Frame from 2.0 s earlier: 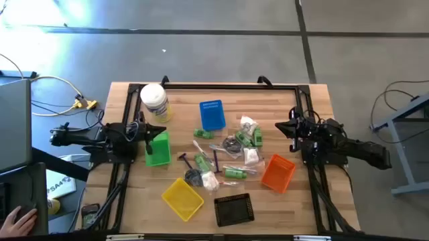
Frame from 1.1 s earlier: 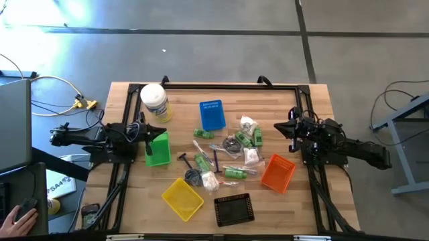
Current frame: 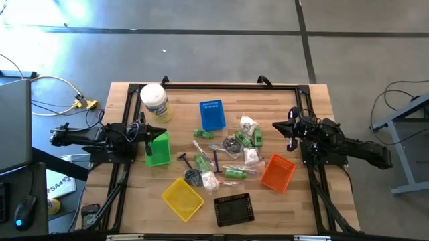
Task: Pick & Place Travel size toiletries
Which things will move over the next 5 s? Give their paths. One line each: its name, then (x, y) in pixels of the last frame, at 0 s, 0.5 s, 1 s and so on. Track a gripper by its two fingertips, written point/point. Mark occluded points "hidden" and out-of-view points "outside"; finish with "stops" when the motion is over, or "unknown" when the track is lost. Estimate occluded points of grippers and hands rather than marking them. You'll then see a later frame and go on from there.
wrapped blue toothbrush: (223, 150) (223, 150) (223, 150) (223, 150) hidden hidden hidden hidden (211, 143) (214, 139) (256, 118)
bag of black hair ties: (232, 145) (232, 145) (232, 145) (232, 145) (232, 145) (232, 145) (232, 145) (231, 144) (229, 141) (226, 139) (226, 139)
robot's right gripper: (272, 124)/(272, 124) (267, 125)/(267, 124) (248, 129)/(248, 129) (219, 133)/(220, 133) (212, 150)/(213, 142) (212, 152)/(213, 143) (212, 150)/(213, 143) (210, 148)/(210, 146) (202, 144)/(202, 142) (209, 135)/(208, 132) (250, 112)/(249, 109)

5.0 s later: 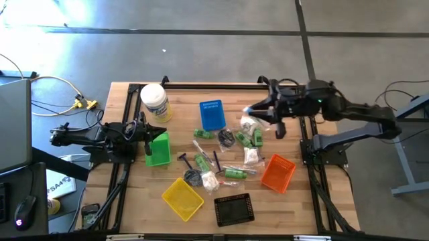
wrapped blue toothbrush: (256, 118) (278, 120) (279, 124) (271, 120) (247, 109) (219, 99) (210, 106) (211, 109) (212, 112) stops
robot's right gripper: (250, 112)/(249, 109) (275, 113)/(275, 109) (281, 117)/(281, 114) (277, 114)/(277, 111) (239, 102)/(240, 99) (208, 93)/(209, 91) (202, 97)/(204, 95) (202, 102)/(204, 101) (203, 104)/(204, 102) stops

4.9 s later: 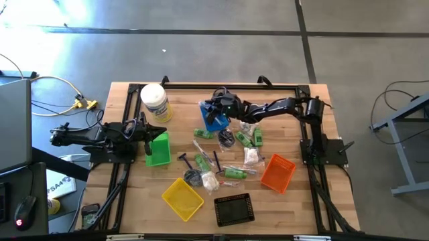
robot's left gripper: (166, 129)/(166, 129) (166, 129)/(166, 129) (166, 130)/(166, 130) (166, 130)/(166, 130) (166, 131)/(166, 131) (166, 128)/(166, 128) (164, 124)/(164, 124) (167, 128)/(167, 128) (190, 128)/(190, 130) (201, 157)/(198, 166) (202, 159)/(197, 167)
robot's right gripper: (201, 106)/(204, 102) (194, 120)/(194, 118) (215, 127)/(215, 127) (263, 123)/(263, 123) (264, 130)/(264, 130) (268, 128)/(268, 127) (262, 129)/(262, 129) (256, 137)/(256, 137) (262, 131)/(262, 131) (258, 137)/(258, 137) (257, 138)/(257, 138)

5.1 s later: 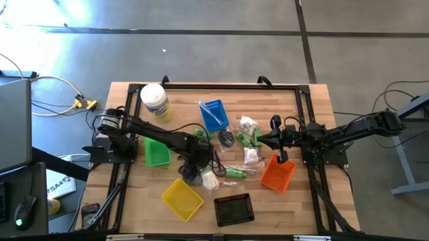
small green bottle: hidden hidden hidden hidden (202, 153) (187, 148) (166, 142) (158, 147) (155, 147) stops
robot's left gripper: (202, 159)/(197, 166) (202, 159)/(197, 166) (202, 159)/(198, 165) (200, 155)/(197, 161) (196, 149)/(193, 156) (181, 144)/(179, 152) (162, 144)/(162, 151) (156, 151)/(159, 156) (154, 149)/(159, 152) stops

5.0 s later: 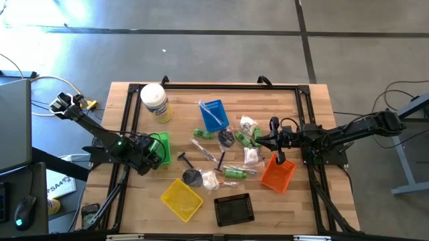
robot's left gripper: (152, 151)/(157, 155) (152, 150)/(157, 154) (154, 150)/(159, 154) (155, 150)/(160, 154) (154, 152)/(159, 155) (153, 150)/(159, 155) (155, 148)/(162, 156) (174, 153)/(173, 156) (170, 119)/(170, 119) (177, 120)/(177, 120) (166, 120)/(166, 120)
robot's right gripper: (255, 140)/(255, 140) (255, 141)/(255, 141) (255, 141)/(255, 141) (255, 141)/(255, 141) (255, 140)/(255, 140) (255, 140)/(255, 139) (255, 140)/(255, 140) (254, 140)/(254, 140) (254, 141)/(254, 140) (255, 134)/(255, 134) (263, 130)/(263, 130)

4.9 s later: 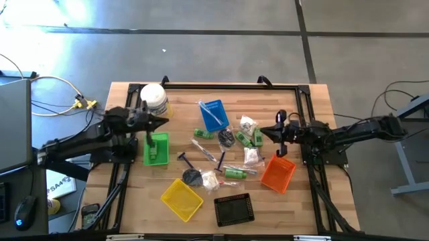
robot's left gripper: (168, 120)/(168, 120) (169, 124)/(169, 124) (171, 129)/(171, 129) (171, 124)/(171, 124) (171, 125)/(171, 125) (171, 123)/(171, 123) (171, 123)/(171, 123) (170, 122)/(170, 122) (171, 124)/(171, 124) (171, 131)/(171, 131) (175, 140)/(175, 140)
robot's right gripper: (260, 129)/(260, 129) (269, 126)/(269, 126) (266, 128)/(266, 128) (262, 136)/(262, 136) (251, 133)/(251, 133) (231, 137)/(231, 136) (225, 140)/(225, 139) (199, 143)/(199, 138) (196, 148)/(196, 143) (230, 135)/(230, 135) (245, 136)/(245, 136)

